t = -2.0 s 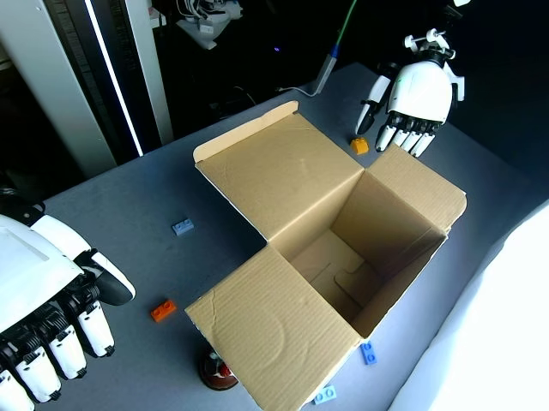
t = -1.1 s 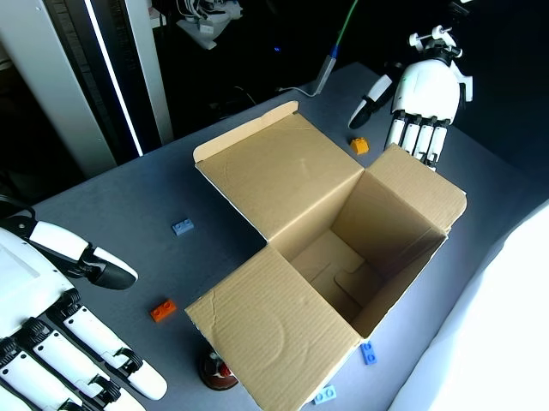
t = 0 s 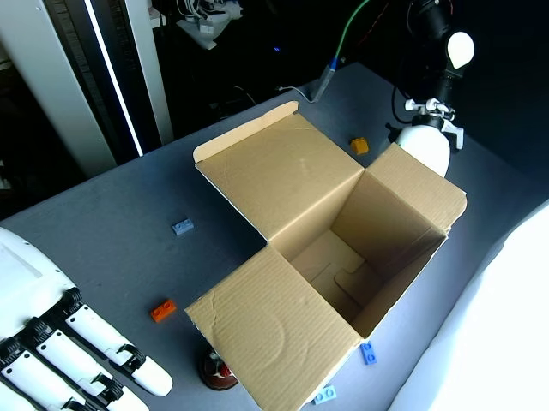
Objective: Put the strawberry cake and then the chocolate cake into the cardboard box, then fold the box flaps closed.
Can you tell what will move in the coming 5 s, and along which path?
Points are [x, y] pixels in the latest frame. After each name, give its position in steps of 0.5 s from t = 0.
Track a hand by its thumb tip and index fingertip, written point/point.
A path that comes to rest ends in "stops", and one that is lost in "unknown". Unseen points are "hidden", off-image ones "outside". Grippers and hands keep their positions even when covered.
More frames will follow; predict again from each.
right robot hand: [381, 170]/[397, 205] [389, 179]/[404, 212] [394, 182]/[404, 212] [397, 188]/[402, 213] [399, 189]/[401, 208] [396, 185]/[398, 202] [398, 169]/[402, 187] [402, 151]/[408, 169] [410, 140]/[411, 157] [418, 130]/[416, 146] [425, 117]/[422, 134]

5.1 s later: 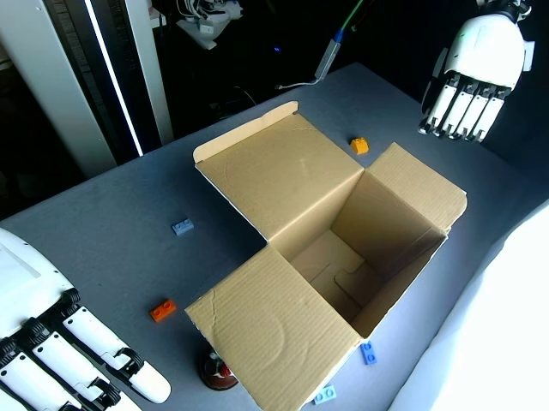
cream and red strawberry cake: hidden hidden hidden hidden [401, 152] [386, 182] [367, 219] [319, 264] [333, 247] stops
left robot hand: [72, 326]/[166, 397] [72, 327]/[166, 398] [71, 327]/[165, 398] [72, 326]/[166, 397] [72, 326]/[166, 397] [72, 327]/[165, 398] [71, 327]/[164, 398] [70, 330]/[162, 400] [119, 323]/[191, 409] [170, 312]/[230, 409] [207, 332]/[261, 409]
right robot hand: [426, 115]/[423, 132] [427, 117]/[422, 135] [427, 121]/[421, 141] [409, 129]/[399, 148] [383, 140]/[368, 162] [363, 166]/[346, 198] [346, 197]/[326, 240] [340, 193]/[323, 262] [379, 172]/[399, 253] [420, 139]/[468, 209] [434, 122]/[474, 177]

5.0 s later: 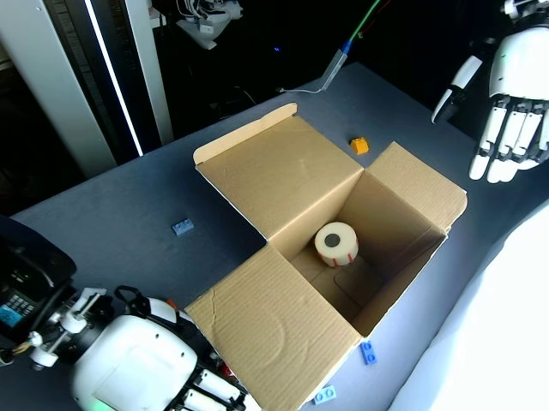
brown chocolate cake: [220, 368] [220, 368] [220, 368] [220, 368] [220, 368] [218, 366] [202, 362] [165, 401] [191, 370] [274, 279] hidden
left robot hand: [207, 332]/[261, 409] [223, 331]/[269, 404] [221, 339]/[271, 406] [218, 344]/[266, 407] [214, 346]/[252, 400] [213, 347]/[240, 386] [199, 342]/[225, 389] [166, 375]/[184, 409] [191, 339]/[221, 391] [268, 249]/[322, 305] [307, 225]/[360, 261]
right robot hand: [434, 122]/[474, 177] [395, 116]/[418, 164] [392, 121]/[419, 165] [395, 124]/[425, 169] [396, 128]/[426, 170] [395, 129]/[424, 170] [393, 129]/[423, 167] [389, 129]/[420, 165] [388, 129]/[417, 162] [383, 124]/[411, 157] [381, 124]/[409, 156]

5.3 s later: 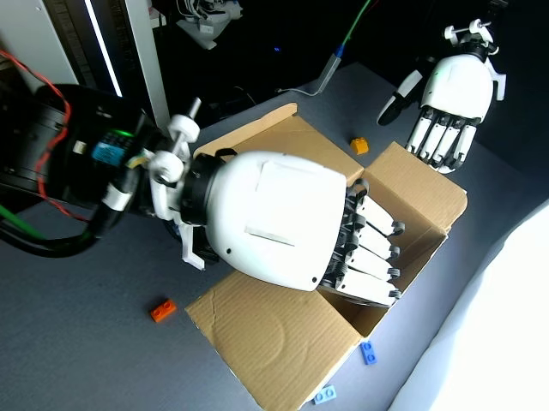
cardboard box with flaps: [323, 252] [323, 252] [323, 252] [323, 252] [323, 252] [320, 253] [318, 254] [316, 254] [315, 255] [317, 248] [320, 236]
left robot hand: [330, 210]/[383, 235] [335, 213]/[383, 238] [339, 198]/[418, 242] [353, 185]/[444, 238] [302, 204]/[431, 301] [221, 294]/[253, 409] [194, 314]/[229, 409] [176, 323]/[216, 405] [195, 291]/[247, 377] [219, 259]/[277, 349] [245, 227]/[307, 321]
right robot hand: [379, 123]/[408, 156] [380, 123]/[409, 155] [383, 123]/[411, 158] [389, 119]/[423, 160] [387, 116]/[421, 156] [366, 114]/[392, 162] [346, 115]/[371, 172] [330, 118]/[352, 183] [326, 128]/[342, 193] [324, 132]/[339, 197] [324, 132]/[339, 197]

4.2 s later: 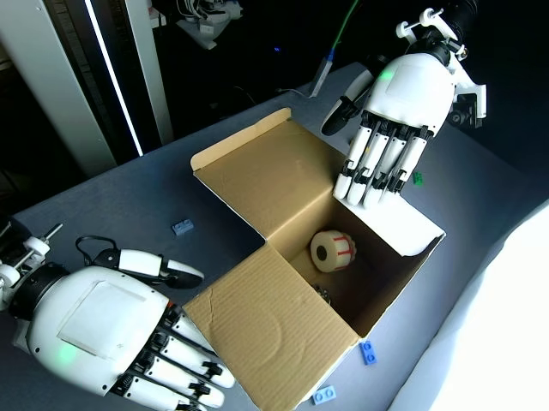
cardboard box with flaps: [315, 255] [318, 243] [321, 235] [323, 233] [323, 234] [323, 233] [323, 232] [323, 232] [330, 232] [340, 233] [350, 233]
left robot hand: [202, 278]/[259, 366] [229, 246]/[289, 338] [258, 213]/[325, 297] [279, 194]/[353, 264] [285, 197]/[355, 268] [273, 208]/[338, 294] [241, 238]/[294, 357] [209, 267]/[247, 396] [203, 274]/[238, 401] stops
right robot hand: [324, 133]/[339, 197] [324, 132]/[339, 197] [336, 127]/[355, 191] [360, 113]/[385, 174] [359, 97]/[382, 155] [334, 88]/[347, 140] [308, 88]/[313, 129] [286, 85]/[291, 119] [288, 84]/[294, 123] [296, 82]/[303, 129] [304, 80]/[311, 136]

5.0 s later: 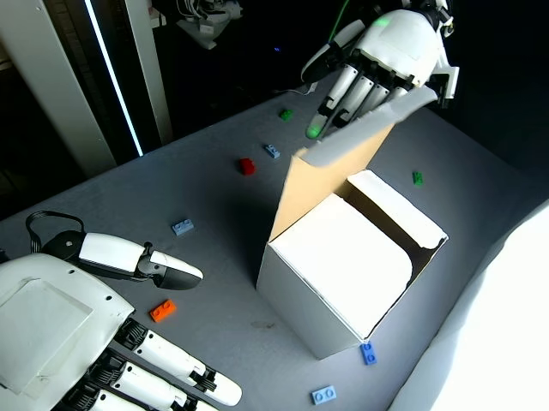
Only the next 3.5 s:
cardboard box with flaps: [350, 233] [351, 244] [351, 256] [352, 263] stops
left robot hand: [201, 277]/[238, 398] [202, 276]/[240, 396] [204, 275]/[243, 393] [204, 276]/[242, 392] [202, 277]/[239, 392] [203, 275]/[232, 387] [204, 274]/[210, 372] [203, 277]/[180, 355]
right robot hand: [304, 80]/[311, 136] [319, 108]/[332, 169] [335, 136]/[352, 203] [344, 151]/[365, 221] [354, 138]/[378, 205] [373, 113]/[402, 174] [373, 89]/[401, 139] [354, 64]/[384, 98]

